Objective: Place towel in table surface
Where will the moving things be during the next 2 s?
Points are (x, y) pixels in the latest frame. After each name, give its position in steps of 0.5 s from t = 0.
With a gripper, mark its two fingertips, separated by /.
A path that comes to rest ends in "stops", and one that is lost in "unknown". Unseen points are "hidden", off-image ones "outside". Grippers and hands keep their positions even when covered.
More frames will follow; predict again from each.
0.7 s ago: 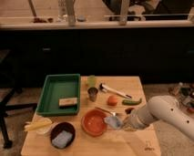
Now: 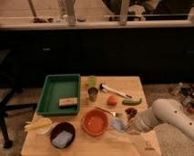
light blue towel: (119, 125) (121, 128) (122, 130) stops
robot's right gripper: (126, 130)/(126, 129) (128, 134)/(128, 133) (130, 136)/(130, 134) (130, 143)/(129, 128) (131, 147)/(130, 124)

